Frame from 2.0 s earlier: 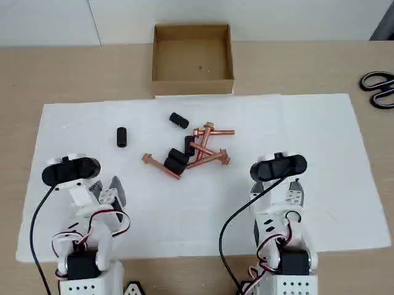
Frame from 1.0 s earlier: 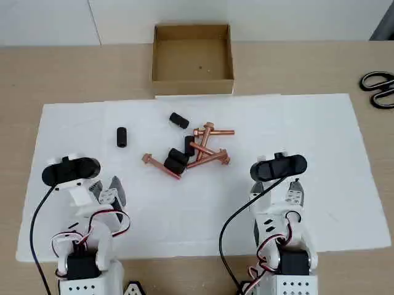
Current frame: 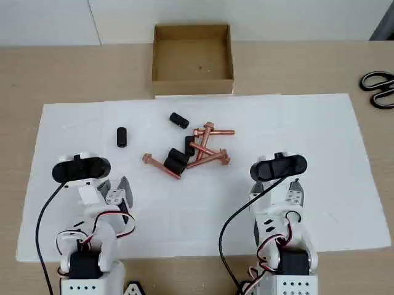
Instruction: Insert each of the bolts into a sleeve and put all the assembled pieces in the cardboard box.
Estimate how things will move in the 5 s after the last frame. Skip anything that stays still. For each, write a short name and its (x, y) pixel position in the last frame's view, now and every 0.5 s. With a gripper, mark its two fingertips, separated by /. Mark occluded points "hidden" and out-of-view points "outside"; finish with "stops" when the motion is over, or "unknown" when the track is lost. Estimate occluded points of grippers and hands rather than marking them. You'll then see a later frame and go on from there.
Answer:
left gripper: (108, 179)/(124, 176) (71, 166)/(89, 162) (66, 156)/(84, 150) (45, 169)/(61, 160) (33, 183)/(47, 172) (32, 187)/(46, 176) (33, 188)/(47, 178) (33, 188)/(47, 178) (33, 188)/(47, 178) (36, 187)/(50, 177) (47, 184)/(62, 174)
right gripper: (260, 178)/(294, 178) (278, 172)/(318, 160) (240, 152)/(271, 137) (180, 138)/(207, 123) (133, 135)/(158, 119) (122, 137)/(146, 122) (118, 140)/(142, 127) (116, 139)/(134, 132) (117, 138)/(127, 135) (127, 133)/(138, 130) (172, 118)/(182, 115)

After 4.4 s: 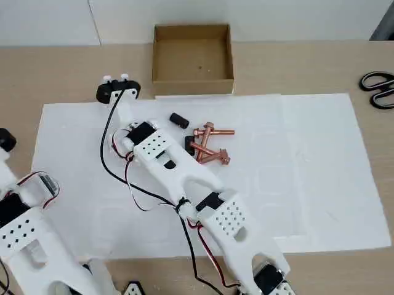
black sleeve: hidden hidden hidden (249, 143) (254, 153) (252, 155) (250, 155) (251, 155) (255, 150) (257, 145) (258, 144)
left gripper: (33, 188)/(47, 178) (45, 184)/(60, 175) (59, 180)/(76, 172) (72, 176)/(90, 170) (73, 175)/(91, 170) (73, 175)/(91, 170) (73, 175)/(91, 170) (73, 175)/(91, 170) (76, 176)/(95, 172) (95, 172)/(114, 169) (114, 168)/(132, 164)
right gripper: (118, 136)/(129, 133) (163, 121)/(173, 118) (211, 117)/(220, 111) (247, 148)/(249, 137) (253, 159)/(254, 148) (251, 161)/(252, 149) (249, 161)/(250, 149) (250, 161)/(251, 150) (253, 156)/(254, 145) (255, 152)/(256, 140) (256, 151)/(256, 138)

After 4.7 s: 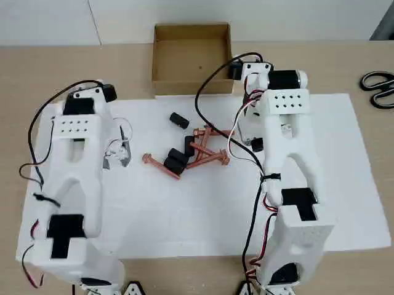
black sleeve: (258, 144) (258, 144) (258, 144) (258, 144) (258, 144) (257, 143) (252, 139) (245, 129) (242, 137) (241, 142) (225, 149)
copper bolt: (161, 166) (161, 166) (161, 166) (161, 167) (160, 170) (156, 168) (140, 147) (138, 124) (141, 121) (152, 122) (177, 108)
left gripper: (106, 169)/(125, 166) (119, 167)/(138, 163) (131, 166)/(150, 159) (142, 165)/(160, 157) (145, 167)/(159, 160) (145, 164)/(155, 159) (133, 141)/(142, 139) (132, 120)/(142, 118) (136, 117)/(146, 115) (147, 117)/(156, 116) (171, 103)/(182, 103)
right gripper: (256, 151)/(256, 138) (256, 151)/(256, 138) (256, 151)/(256, 138) (256, 151)/(256, 138) (256, 151)/(256, 138) (255, 149)/(255, 137) (251, 144)/(252, 133) (240, 135)/(250, 125) (234, 138)/(249, 131) (231, 139)/(248, 135) (216, 144)/(232, 140)

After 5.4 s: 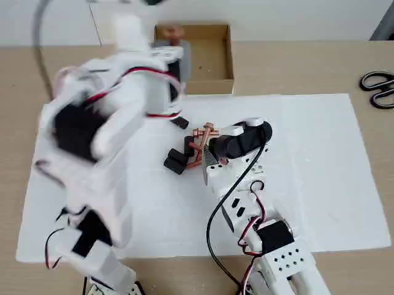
copper bolt: (174, 41) (171, 61) (175, 80) (192, 99) (200, 110) (200, 114) (200, 114) (201, 114) (203, 117) (204, 122) (205, 129)
left gripper: (165, 41)/(182, 41) (163, 62)/(180, 62) (168, 81)/(183, 81) (185, 100)/(199, 101) (194, 112)/(207, 113) (193, 115)/(207, 117) (193, 116)/(207, 117) (194, 115)/(207, 117) (196, 118)/(210, 120) (197, 124)/(210, 126) (197, 131)/(210, 134)
right gripper: (207, 148)/(223, 143) (207, 150)/(223, 145) (207, 151)/(223, 146) (201, 153)/(217, 147) (196, 155)/(212, 149) (196, 155)/(212, 149) (196, 155)/(212, 149) (197, 157)/(213, 151) (200, 160)/(216, 154) stops

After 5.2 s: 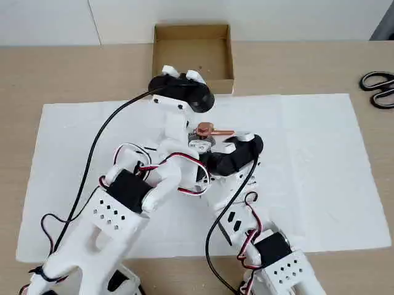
black sleeve: hidden hidden hidden hidden hidden (224, 147) (239, 106) (239, 39) (226, 52) (219, 60) hidden
copper bolt: (205, 132) (203, 133) (203, 134) (209, 143) hidden (223, 139) (238, 99) (239, 34) (226, 48) (219, 56) hidden
left gripper: (197, 134)/(210, 137) (196, 135)/(209, 138) (196, 136)/(209, 139) (197, 140)/(213, 146) (175, 134)/(199, 138) (137, 136)/(165, 137) (108, 146)/(136, 142) stops
right gripper: (200, 160)/(216, 154) (199, 160)/(215, 154) (199, 160)/(215, 154) (203, 159)/(219, 153) (204, 158)/(220, 152) (215, 146)/(231, 142) (230, 105)/(246, 101) (232, 39)/(247, 37) (220, 53)/(234, 50) (213, 55)/(229, 52) (216, 40)/(238, 36)

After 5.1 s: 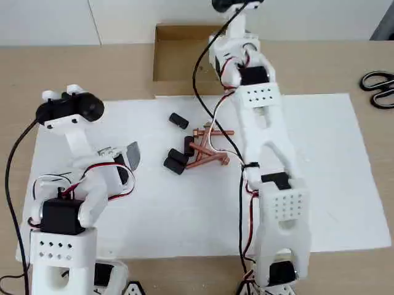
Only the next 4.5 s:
black sleeve: (179, 120) (179, 120) (179, 120) (179, 120) hidden hidden hidden hidden hidden (251, 139)
left gripper: (108, 147)/(135, 143) (108, 147)/(135, 143) (79, 150)/(104, 142) (50, 156)/(71, 146) (53, 159)/(74, 151) (53, 159)/(74, 151) (53, 159)/(74, 151) (54, 160)/(75, 152) (61, 159)/(82, 152) (70, 155)/(92, 150)
right gripper: (216, 37)/(239, 33) (220, 54)/(251, 48) (190, 96)/(218, 84) (169, 118)/(193, 104) (165, 124)/(186, 109) (169, 127)/(184, 113) (179, 123)/(188, 113) (201, 108)/(211, 101) (234, 113)/(241, 105) (249, 144)/(252, 133)

